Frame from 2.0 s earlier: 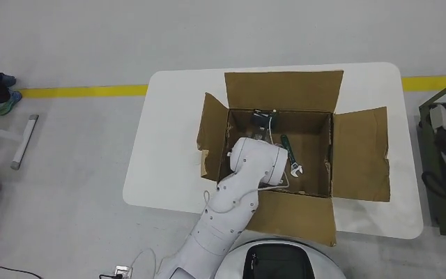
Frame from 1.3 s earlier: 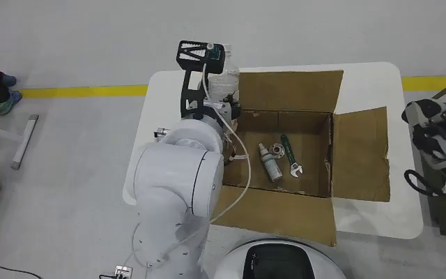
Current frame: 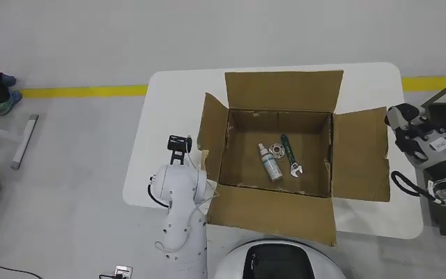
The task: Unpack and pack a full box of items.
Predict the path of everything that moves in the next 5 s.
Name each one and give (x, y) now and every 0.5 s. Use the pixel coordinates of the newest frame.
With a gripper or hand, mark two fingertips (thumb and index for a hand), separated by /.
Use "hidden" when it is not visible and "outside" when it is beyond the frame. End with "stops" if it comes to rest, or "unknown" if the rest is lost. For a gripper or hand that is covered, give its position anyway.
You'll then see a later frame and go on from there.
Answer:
open cardboard box: (278, 151) (278, 150) (278, 150) (278, 150) (281, 151) (287, 152) stops
small white spray bottle: (270, 163) (270, 163) (270, 163) (270, 163) (272, 163) (278, 167) stops
robot's left gripper: (167, 175)/(186, 178) (168, 177)/(198, 183) (150, 164)/(194, 167) (147, 153)/(194, 154) (146, 149)/(193, 151) stops
robot's right gripper: (387, 108)/(387, 108) (386, 110)/(386, 109) (321, 130)/(321, 130) (289, 149)/(290, 149) (316, 151)/(316, 151) (323, 136)/(323, 136) (296, 154)/(296, 154) (299, 147)/(300, 146) (271, 156)/(287, 147) (269, 167)/(287, 156) (262, 175)/(289, 157)

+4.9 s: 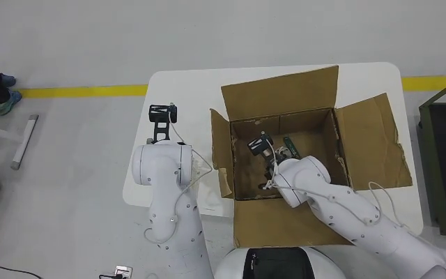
small white spray bottle: (279, 168) hidden hidden hidden hidden (415, 194) (399, 198) (390, 199) (387, 199) stops
robot's right gripper: (262, 174)/(290, 156) (266, 173)/(283, 162) (270, 171)/(279, 166) (295, 134)/(304, 131) (444, 120)/outside (399, 181)/(410, 182) (383, 190)/(393, 190) (380, 193)/(390, 194) (374, 195)/(394, 196) (389, 184)/(420, 187) outside

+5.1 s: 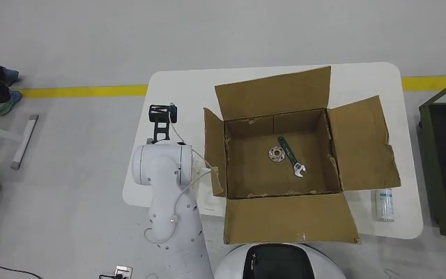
round metal flange: (277, 154) (277, 154) (277, 154) (277, 154) (277, 154) (277, 154) hidden hidden hidden (298, 137) (370, 134)
robot's right gripper: (445, 85)/outside (317, 121)/(318, 121) (290, 141)/(295, 139) (292, 143)/(292, 143) (279, 152)/(285, 149) (267, 154)/(284, 145) (267, 156)/(284, 147) (267, 156)/(283, 148) (272, 153)/(276, 151) (289, 135)/(296, 133) (376, 115)/(384, 115)

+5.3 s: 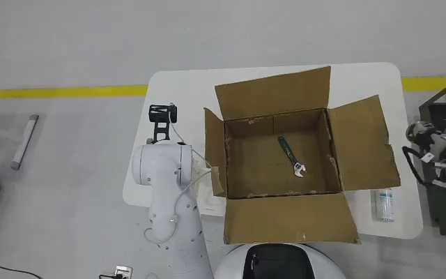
round metal flange: (416, 132) (425, 176) (408, 190) (400, 192) stops
robot's right gripper: (419, 126)/(428, 128) (428, 176)/(437, 178) (410, 185)/(418, 186) (397, 186)/(409, 188) (407, 173)/(430, 178) (423, 102)/(424, 102) (312, 133)/(317, 131) (282, 150)/(300, 142) (282, 151)/(299, 143) (283, 154)/(300, 146) (284, 157)/(300, 149)

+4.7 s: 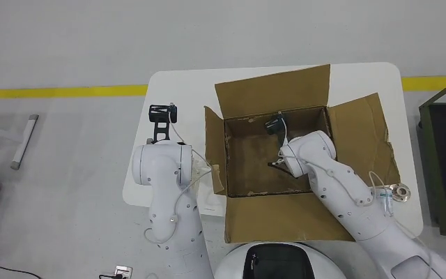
open cardboard box: (279, 151) (279, 151) (279, 151) (279, 151) (279, 151) (279, 151) (279, 151) (279, 151) (272, 150) (268, 150) (268, 150)
green-handled adjustable wrench: hidden hidden hidden hidden (321, 134) (402, 105) (435, 151) (381, 171) (366, 173) (357, 175) (357, 175)
robot's right gripper: (284, 155)/(300, 147) (284, 157)/(301, 149) (289, 155)/(290, 154) (282, 151)/(283, 150) (313, 127)/(314, 127) (399, 105)/(401, 106) (435, 151)/(436, 152) (376, 165)/(377, 165) (361, 169)/(362, 169) (356, 167)/(374, 169) (388, 136)/(402, 143)

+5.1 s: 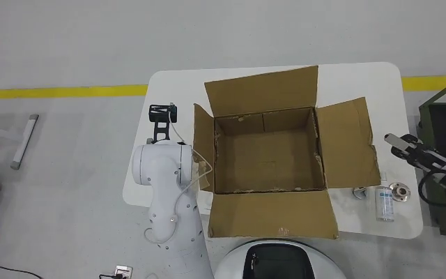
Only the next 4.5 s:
open cardboard box: (268, 150) (268, 150) (268, 150) (276, 142) (284, 134) (290, 128) stops
robot's left gripper: (145, 148)/(193, 149) (145, 148)/(193, 149) (145, 148)/(193, 149) (145, 148)/(193, 149) (145, 148)/(193, 149) (145, 148)/(193, 149) (146, 147)/(194, 148) (159, 151)/(203, 160) (155, 153)/(198, 161) (153, 164)/(196, 168)
robot's right gripper: (386, 137)/(398, 143) (369, 140)/(377, 145) (355, 137)/(355, 137) (358, 130)/(358, 130) (371, 120)/(371, 120) (382, 118)/(382, 119) (405, 111)/(398, 122) (423, 123)/(439, 103) (393, 108)/(394, 108) (393, 108)/(394, 108)

